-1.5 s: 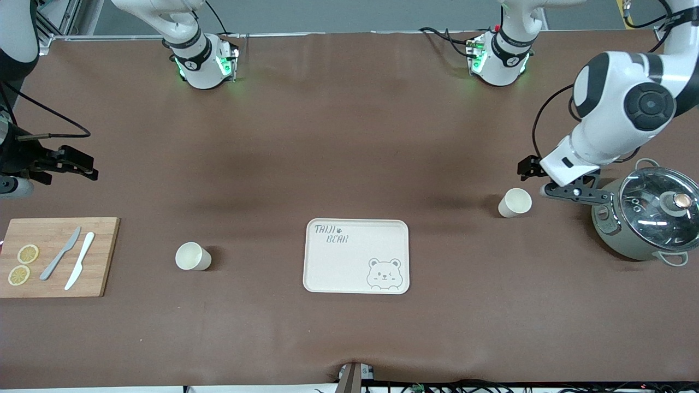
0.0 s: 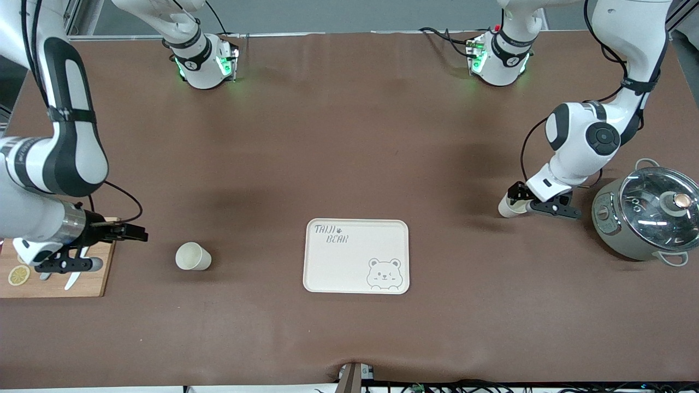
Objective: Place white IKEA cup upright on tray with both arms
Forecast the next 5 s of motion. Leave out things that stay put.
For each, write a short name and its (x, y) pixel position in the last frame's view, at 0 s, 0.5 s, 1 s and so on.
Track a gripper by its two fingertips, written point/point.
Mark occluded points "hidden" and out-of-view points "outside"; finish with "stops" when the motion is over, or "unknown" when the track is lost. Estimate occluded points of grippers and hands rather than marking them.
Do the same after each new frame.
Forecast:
white cup: (193, 257) (193, 257) (193, 257) (193, 257) (194, 257) (194, 257) (195, 257) (198, 256) (200, 256) (201, 258) (238, 251)
white cup: (514, 203) (514, 203) (514, 204) (513, 209) (482, 214) (451, 219) (421, 224) (398, 227) (391, 231) (389, 237) (388, 238)
robot's left gripper: (513, 203)/(542, 209) (516, 205)/(545, 210) (520, 208)/(533, 210) (524, 214)/(525, 214) (510, 224)/(511, 224) (463, 226)/(465, 226) (430, 225)/(432, 225) (404, 226)/(405, 226) (401, 230)/(402, 230) (400, 238)/(401, 238) (398, 244)/(399, 244)
robot's right gripper: (113, 239)/(145, 238) (140, 252)/(168, 252) (153, 252)/(181, 252) (160, 255)/(187, 255) (163, 256)/(191, 257) (169, 257)/(196, 257) (174, 257)/(199, 257) (188, 258)/(192, 257) (190, 257)/(191, 257) (192, 259)/(193, 259) (220, 255)/(221, 255)

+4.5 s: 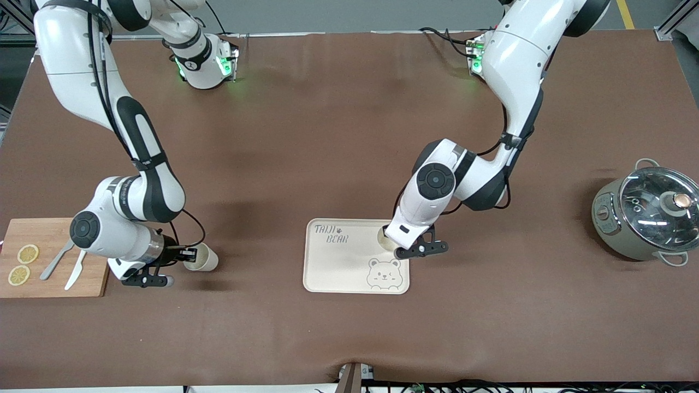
white cup: (201, 258) (238, 251) (274, 245) (311, 239) (326, 243) (333, 245) stops
robot's left gripper: (400, 238)/(401, 238) (398, 244)/(399, 244) (397, 244)/(398, 244) (391, 245)/(407, 244) (388, 247)/(418, 243) (414, 250)/(446, 245) (461, 253)/(497, 251) (519, 254)/(557, 254) (572, 250)/(612, 249) (588, 226)/(632, 226) (612, 191)/(660, 191)
robot's right gripper: (192, 259)/(193, 259) (220, 255)/(221, 255) (271, 245)/(271, 245) (304, 240)/(305, 241) (325, 243)/(326, 243) (326, 245)/(327, 246) (329, 245)/(330, 246) (326, 245)/(331, 248) (314, 240)/(338, 253) (312, 232)/(338, 246) (274, 180)/(307, 196)

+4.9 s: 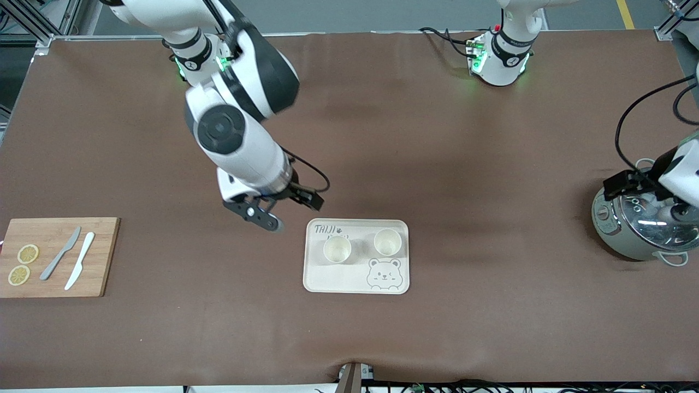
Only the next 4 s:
robot's left gripper: (607, 198)/(654, 198) (625, 173)/(676, 172) (663, 134)/outside (672, 118)/outside (651, 124)/outside (608, 148)/(658, 153) (600, 147)/(650, 153) (588, 148)/(637, 153) (587, 148)/(636, 153)
robot's right gripper: (284, 191)/(315, 206) (190, 141)/(227, 151) (46, 148)/(88, 149) (20, 156)/(63, 157) (28, 160)/(71, 161) (40, 150)/(82, 150) (16, 122)/(61, 122) (10, 120)/(55, 121) (10, 118)/(61, 117)

